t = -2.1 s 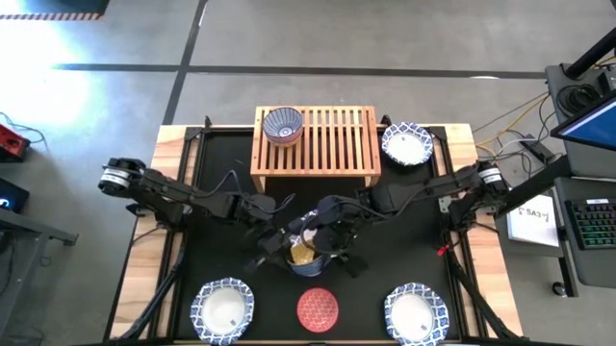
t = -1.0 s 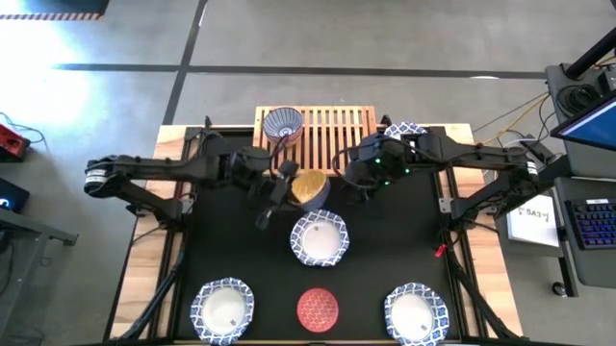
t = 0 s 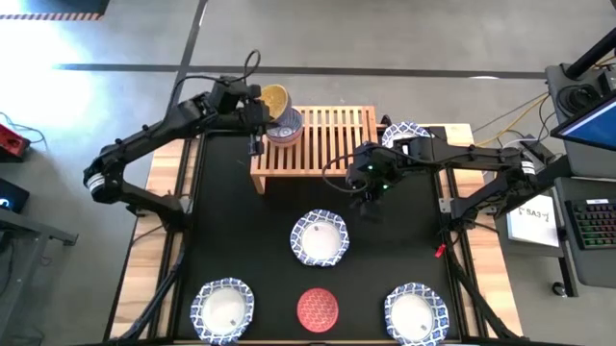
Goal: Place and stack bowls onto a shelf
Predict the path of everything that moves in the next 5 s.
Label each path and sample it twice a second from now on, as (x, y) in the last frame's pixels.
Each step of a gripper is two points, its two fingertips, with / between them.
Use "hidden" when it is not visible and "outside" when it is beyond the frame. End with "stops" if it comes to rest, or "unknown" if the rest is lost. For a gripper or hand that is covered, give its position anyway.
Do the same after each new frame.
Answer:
blue bowl with yellow interior: (273, 104) (277, 110) (280, 115) (281, 118) (282, 121) (279, 122) stops
left gripper: (272, 119)/(274, 124) (275, 125)/(277, 130) (277, 127)/(279, 133) (279, 127)/(280, 133) (280, 126)/(280, 133) (279, 127)/(277, 137) (278, 128)/(275, 140) (285, 156)/(279, 164) (298, 208)/(290, 217) (305, 253)/(294, 263) (306, 286)/(294, 294)
right gripper: (350, 185)/(354, 200) (350, 185)/(354, 200) (350, 185)/(354, 200) (350, 185)/(354, 200) (350, 185)/(354, 200) (351, 185)/(355, 200) (352, 185)/(356, 201) (355, 187)/(358, 202) (361, 208)/(367, 223) (370, 238)/(380, 251) (379, 262)/(392, 272)

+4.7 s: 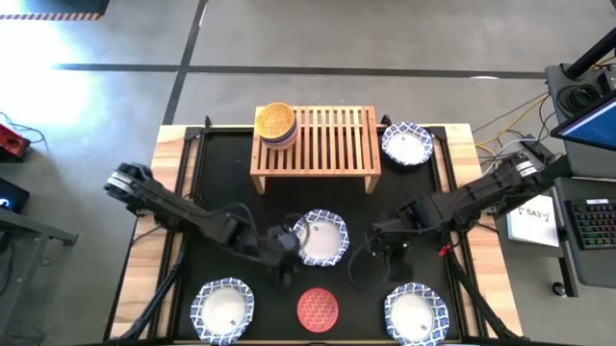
red patterned bowl: (318, 309) (318, 309) (318, 309) (317, 299) (317, 289) (312, 252) (293, 179) (278, 131) (274, 113) stops
left gripper: (305, 268)/(294, 277) (307, 298)/(294, 305) (307, 309)/(295, 314) (306, 300)/(297, 304) (305, 290)/(298, 294) (299, 256)/(293, 259) (282, 187)/(276, 190) (269, 141)/(264, 143) (266, 123)/(261, 126) stops
right gripper: (373, 249)/(385, 260) (383, 270)/(397, 280) (391, 283)/(405, 291) (391, 283)/(405, 291) (391, 283)/(405, 291) (390, 279)/(404, 288) (386, 262)/(398, 272) (383, 247)/(395, 259) stops

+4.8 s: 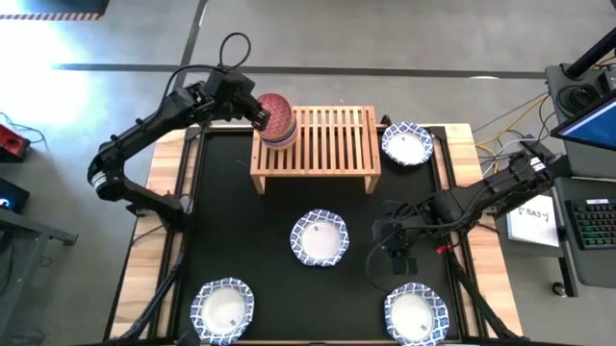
white dish with blue patterned rim: (407, 144) (407, 144) (407, 144) (407, 144) (407, 144) (407, 144) (407, 144) (407, 144) (407, 144) (407, 144) (395, 129)
left gripper: (266, 123)/(261, 127) (266, 124)/(260, 129) (266, 125)/(259, 130) (262, 116)/(254, 125) (250, 132)/(243, 145) (252, 158)/(249, 173) (263, 183)/(266, 196) stops
right gripper: (382, 245)/(394, 258) (382, 245)/(394, 258) (382, 245)/(394, 258) (382, 244)/(394, 256) (386, 219)/(394, 232) (389, 189)/(394, 203) (391, 164)/(392, 179) (389, 147)/(390, 162) (389, 145)/(392, 161) (394, 152)/(395, 159) (389, 142)/(388, 147)

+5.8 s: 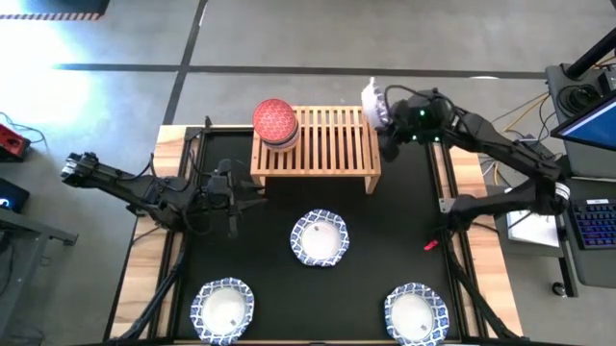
white dish with blue patterned rim: (376, 106) (361, 120) (349, 131) (347, 136) stops
white dish with blue patterned rim: (222, 310) (222, 310) (222, 310) (222, 310) (222, 310) (222, 310) (222, 310) (221, 307) (229, 308) (261, 277) (294, 246)
left gripper: (265, 186)/(268, 200) (264, 187)/(267, 201) (264, 187)/(267, 201) (263, 193)/(264, 207) (255, 222)/(248, 234) (224, 274)/(211, 281) (210, 298)/(198, 303) (209, 303)/(203, 308) (214, 304)/(209, 308) (244, 276)/(239, 279) (277, 250)/(273, 253)
right gripper: (381, 126)/(378, 130) (367, 139)/(364, 143) (358, 148)/(356, 153) (357, 148)/(357, 159) (356, 157)/(356, 171) (356, 175)/(358, 190) (356, 183)/(359, 197) (356, 184)/(359, 198) (356, 184)/(359, 198) (347, 189)/(352, 203) (338, 194)/(345, 208)

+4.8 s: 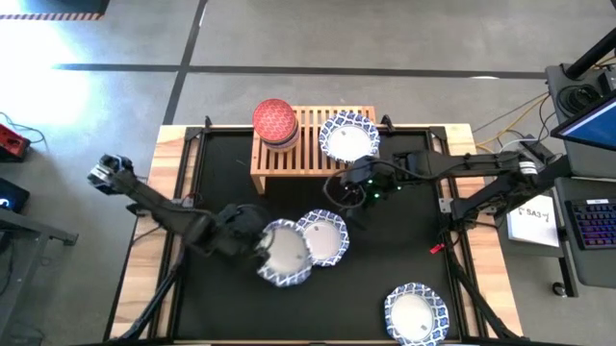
white dish with blue patterned rim: (282, 253) (312, 235) (322, 222) (327, 221) (334, 221) (341, 212) (346, 149) (350, 127) stops
left gripper: (265, 255)/(260, 258) (296, 242)/(292, 245) (307, 234)/(303, 237) (310, 232)/(305, 237) (314, 233)/(305, 243) (315, 229)/(303, 241) (312, 239)/(301, 254) (306, 252)/(294, 267) (304, 251)/(291, 267) stops
right gripper: (341, 192)/(346, 207) (335, 197)/(342, 210) (338, 202)/(346, 214) (342, 206)/(349, 215) (347, 210)/(352, 214) (353, 203)/(358, 207) (365, 147)/(370, 151) (370, 121)/(374, 125) stops

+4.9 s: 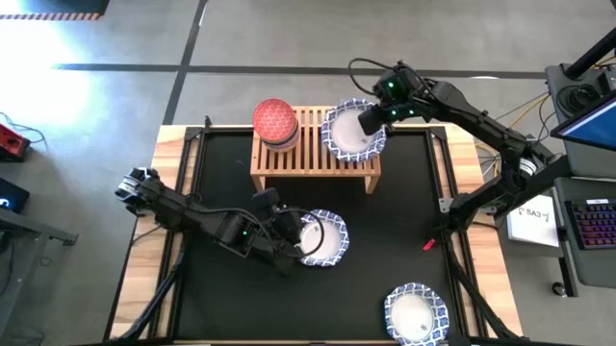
white dish with blue patterned rim: (353, 130) (356, 130) (358, 131) (358, 133) (358, 135) (357, 136) (346, 139) stops
right gripper: (368, 125)/(372, 129) (369, 125)/(374, 129) (370, 125)/(375, 130) (372, 117)/(382, 125) (379, 122)/(387, 129) (379, 135)/(385, 139) (367, 137)/(372, 142) (369, 136)/(374, 141) (378, 186)/(386, 191) (387, 235)/(398, 241) (394, 275)/(407, 281)

